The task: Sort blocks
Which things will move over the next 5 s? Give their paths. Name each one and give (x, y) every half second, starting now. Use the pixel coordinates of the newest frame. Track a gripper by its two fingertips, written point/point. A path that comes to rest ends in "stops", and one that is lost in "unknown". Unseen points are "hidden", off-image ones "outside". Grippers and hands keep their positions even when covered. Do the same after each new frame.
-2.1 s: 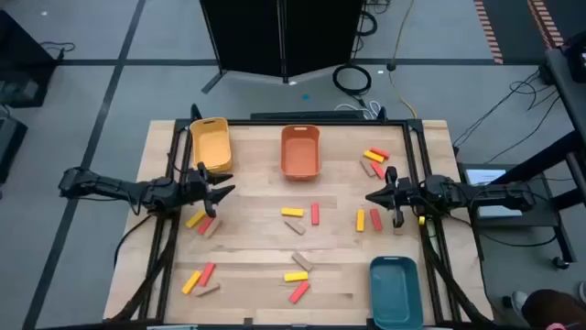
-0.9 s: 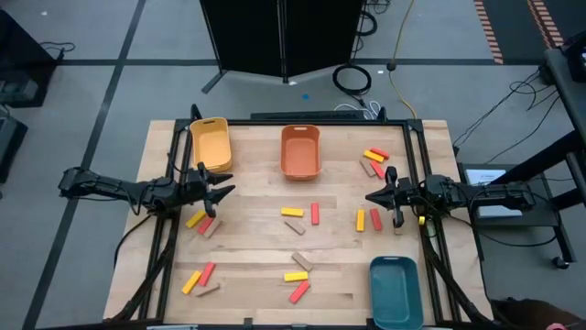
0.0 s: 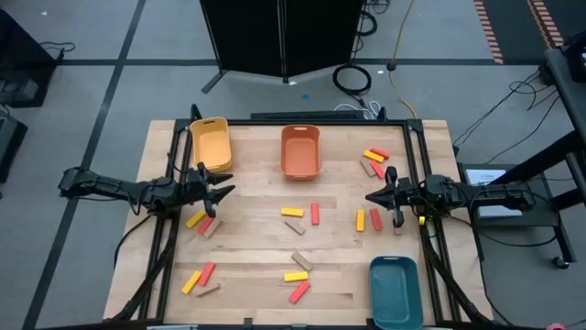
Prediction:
robot's left gripper: (233, 177)/(236, 187) (233, 177)/(236, 187) (233, 177)/(236, 187) (233, 177)/(236, 187) (233, 177)/(235, 186) (234, 177)/(234, 188) (261, 172)/(264, 184) (271, 168)/(272, 180) stops
robot's right gripper: (365, 198)/(365, 198) (365, 198)/(365, 198) (365, 198)/(365, 198) (365, 198)/(365, 198) (367, 193)/(367, 193) (373, 171)/(378, 166) (370, 169)/(376, 162) (378, 175)/(384, 169) (385, 162)/(389, 156) (385, 160)/(388, 153) (385, 155)/(390, 149)

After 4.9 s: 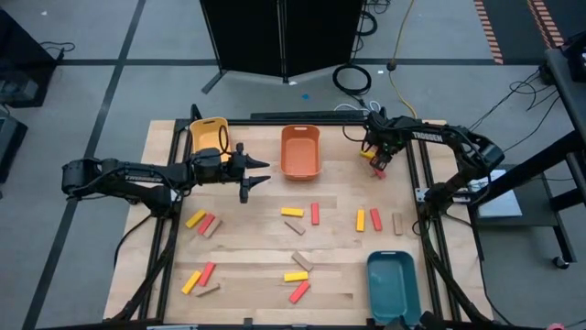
red block: (377, 170) (377, 170) (377, 170) (377, 170) (377, 170) (377, 170) (377, 170) (377, 169) (368, 160) (347, 149) (329, 150)
robot's right gripper: (386, 156)/(390, 150) (384, 157)/(389, 152) (385, 158)/(388, 155) (379, 156)/(380, 155) (383, 157)/(387, 155) (376, 172)/(386, 165) (376, 180)/(386, 173) (380, 178)/(384, 176) (376, 167)/(380, 165) (328, 153)/(331, 150) (297, 152)/(301, 149)

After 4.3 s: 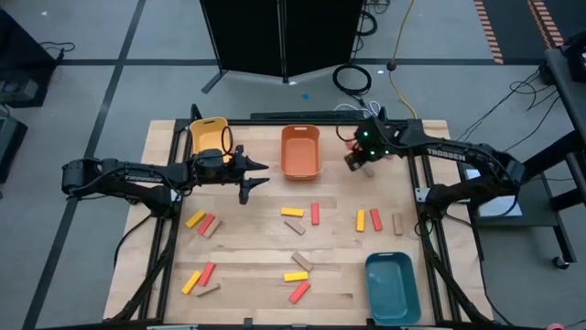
red block: (354, 148) (336, 150) (318, 151) (299, 152) stops
robot's right gripper: (349, 157)/(352, 155) (306, 155)/(310, 152) (298, 153)/(302, 148) (337, 152)/(342, 147) (379, 141)/(386, 138) (383, 145)/(394, 139) (382, 149)/(394, 143) (386, 151)/(399, 145) (341, 179)/(354, 179) (364, 208)/(378, 205) (372, 218)/(386, 214)

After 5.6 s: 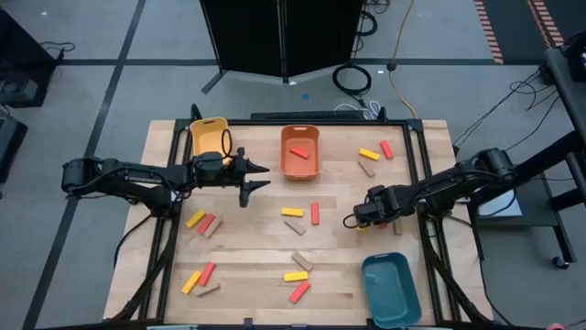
red block: (381, 218) (350, 188) (319, 158) (303, 152) (297, 162) stops
robot's right gripper: (378, 216)/(382, 215) (332, 179)/(335, 177) (309, 143)/(313, 142) (302, 148)/(308, 145) (315, 141)/(324, 138) (353, 183)/(363, 179) (320, 203)/(329, 198) (309, 210)/(319, 204) (311, 215)/(322, 210) (311, 217)/(322, 213) (322, 206)/(326, 205)

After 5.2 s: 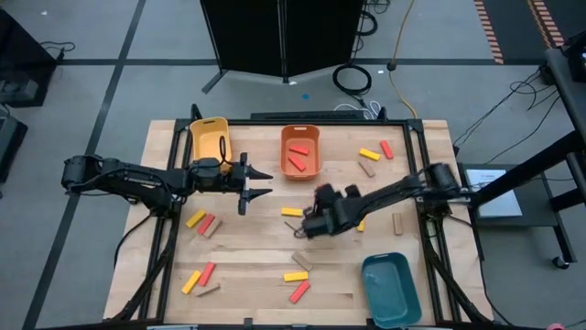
red block: hidden hidden (299, 139) hidden hidden (299, 154) stops
red block: (206, 274) (206, 274) (206, 274) (206, 274) (206, 274) (206, 274) (207, 274) (211, 276) (216, 282) stops
robot's left gripper: (272, 178)/(272, 190) (273, 177)/(273, 189) (271, 181)/(271, 192) (269, 180)/(269, 191) (255, 191)/(256, 200) (237, 220)/(237, 229) (208, 262)/(211, 271) (203, 263)/(207, 272) (212, 270)/(214, 280) (221, 269)/(221, 279) (223, 269)/(223, 279)
robot's right gripper: (326, 193)/(330, 191) (303, 145)/(308, 142) (299, 144)/(302, 141) (297, 144)/(303, 140) (289, 160)/(294, 156) (271, 229)/(272, 221) (284, 274)/(283, 263) (285, 275)/(285, 264) stops

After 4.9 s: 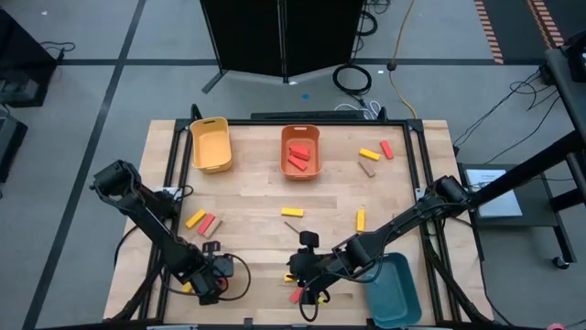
red block: (217, 284) (217, 284) (217, 286) hidden hidden hidden hidden (240, 198) (235, 182) (229, 177) (230, 181)
robot's left gripper: (223, 271)/(223, 281) (227, 272)/(227, 282) (228, 275)/(228, 285) (227, 275)/(226, 285) (225, 273)/(225, 283) (232, 269)/(231, 274) (249, 226)/(248, 232) (244, 191)/(243, 198) (232, 171)/(232, 177) (230, 170)/(228, 177) (235, 171)/(233, 177)
robot's right gripper: (288, 276)/(288, 265) (288, 276)/(288, 266) (288, 279)/(289, 269) (286, 280)/(286, 270) (286, 280)/(286, 270) (285, 273)/(285, 262) (290, 253)/(289, 242) (285, 194)/(284, 185) (282, 170)/(282, 162) (283, 170)/(285, 162) (281, 182)/(282, 174)

